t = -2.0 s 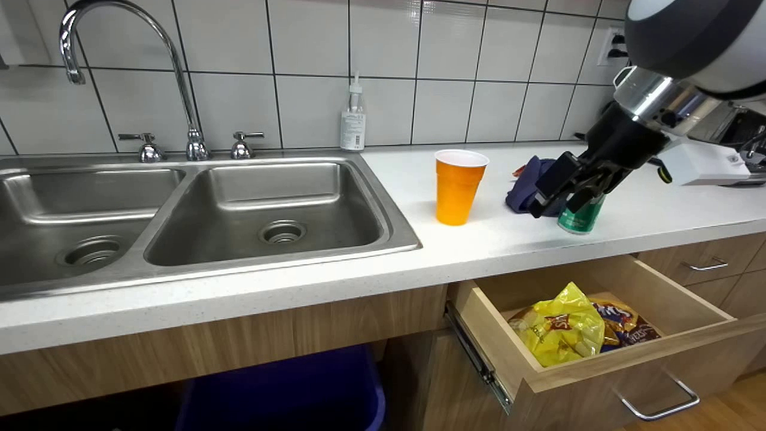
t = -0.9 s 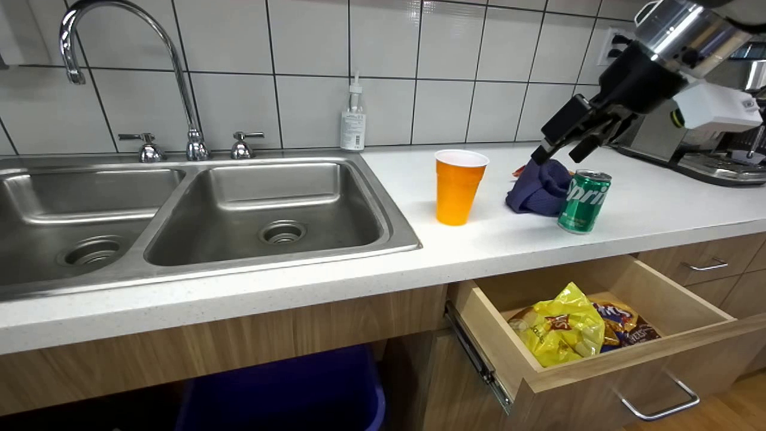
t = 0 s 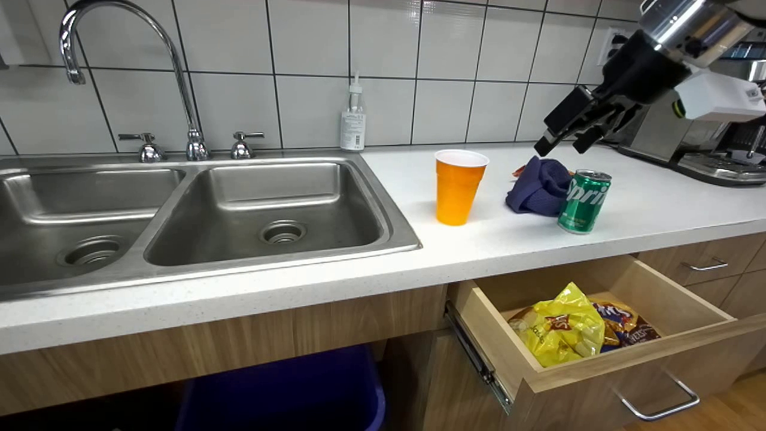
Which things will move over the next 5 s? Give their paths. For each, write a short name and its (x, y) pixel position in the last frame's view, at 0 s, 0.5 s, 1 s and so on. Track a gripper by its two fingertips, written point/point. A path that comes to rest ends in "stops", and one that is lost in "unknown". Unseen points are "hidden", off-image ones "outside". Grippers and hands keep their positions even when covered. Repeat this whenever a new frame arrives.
gripper: (575, 147)/(541, 152) (597, 133)/(557, 133) (617, 127)/(573, 121) (626, 121)/(579, 110) (624, 122)/(577, 110) (624, 124)/(577, 112) (620, 141)/(573, 127) (624, 142)/(577, 127) (616, 147)/(571, 134) (601, 153)/(559, 140) (592, 161)/(552, 147)

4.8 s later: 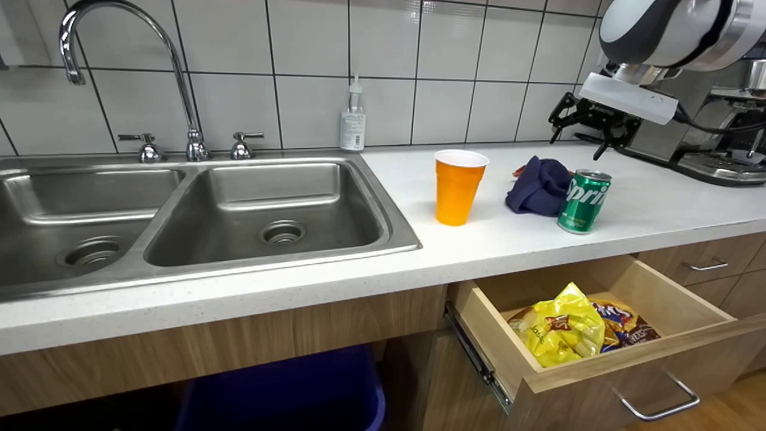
orange Cheetos bag: (539, 171) (539, 171) (539, 171) (539, 171) (539, 171) (540, 171) (543, 171) (543, 169) (542, 166) (545, 153) (548, 141)
gripper: (594, 157)/(554, 143) (590, 165)/(551, 151) (587, 170)/(549, 154) (586, 174)/(548, 158) (585, 178)/(548, 162) (575, 178)/(551, 168) (563, 174)/(561, 173) (562, 173)/(562, 173) (558, 162)/(558, 162) (557, 130)/(556, 130) (562, 117)/(561, 117)

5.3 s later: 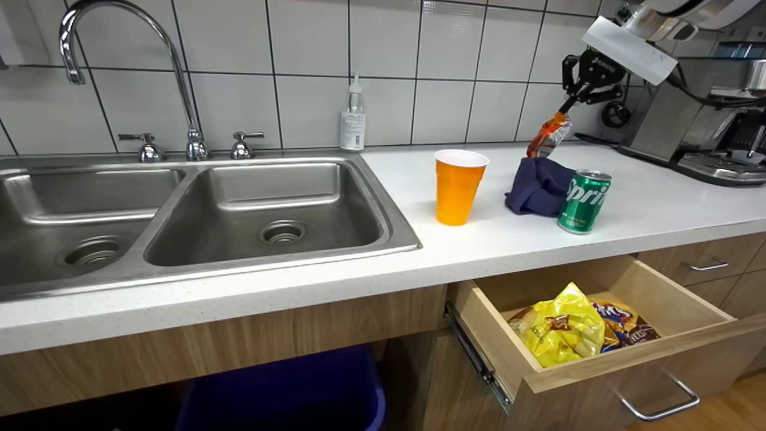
orange Cheetos bag: (549, 136) (563, 129) (577, 125) (599, 125) (615, 131) (631, 140) (646, 150) (658, 173) (664, 194) (670, 213) (672, 230)
gripper: (565, 111)/(564, 111) (577, 99)/(577, 99) (594, 93)/(593, 93) (617, 92)/(617, 92) (640, 91)/(640, 91) (658, 97)/(657, 97) (670, 115)/(669, 115) (682, 139)/(682, 139) (688, 159)/(688, 159) (695, 180)/(695, 180) (697, 200)/(696, 200)

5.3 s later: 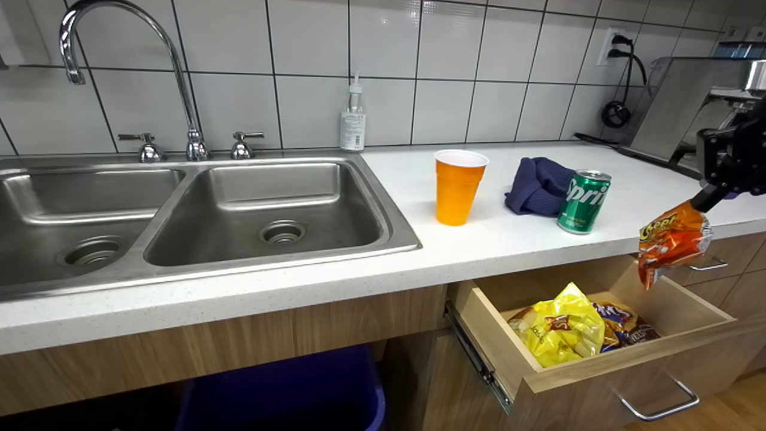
orange Cheetos bag: (673, 241) (674, 250) (673, 266) (677, 278) (676, 289) (672, 299) (667, 309) stops
gripper: (699, 208)/(698, 208) (698, 217)/(698, 217) (697, 234)/(696, 234) (700, 247)/(700, 247) (700, 263)/(699, 263) (705, 270)/(686, 265) (726, 266)/(668, 252) (728, 255)/(660, 239) (728, 260)/(660, 244) (723, 282)/(655, 266) (704, 300)/(639, 283)

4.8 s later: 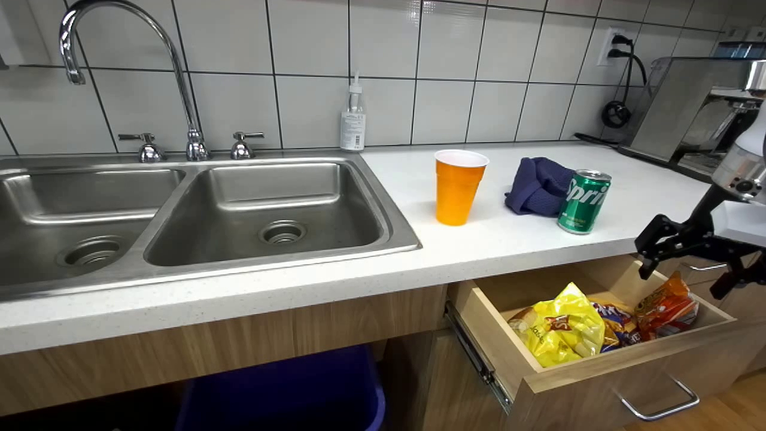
orange Cheetos bag: (667, 310) (665, 310) (661, 310) (650, 307) stops
gripper: (711, 294)/(645, 278) (692, 302)/(630, 286) (670, 301)/(612, 286) (646, 291)/(591, 277) (631, 283)/(579, 270) (630, 278)/(578, 263) (634, 261)/(580, 247) (651, 245)/(595, 234) (694, 258)/(631, 247) (712, 259)/(648, 250) (712, 260)/(647, 251)

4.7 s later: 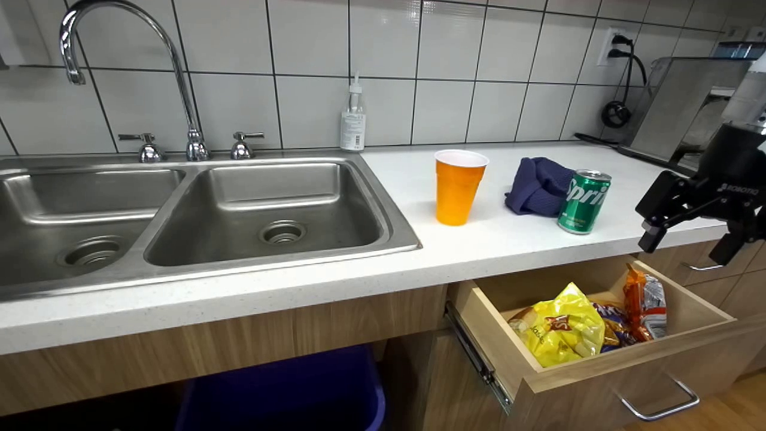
gripper: (712, 259)/(648, 250) (710, 263)/(646, 254) (721, 279)/(657, 273) (747, 293)/(684, 290) (764, 296)/(702, 297) outside/(713, 309) outside/(717, 339) outside/(715, 369) (761, 380)/(706, 392) (742, 378)/(694, 392) (721, 368)/(679, 385)

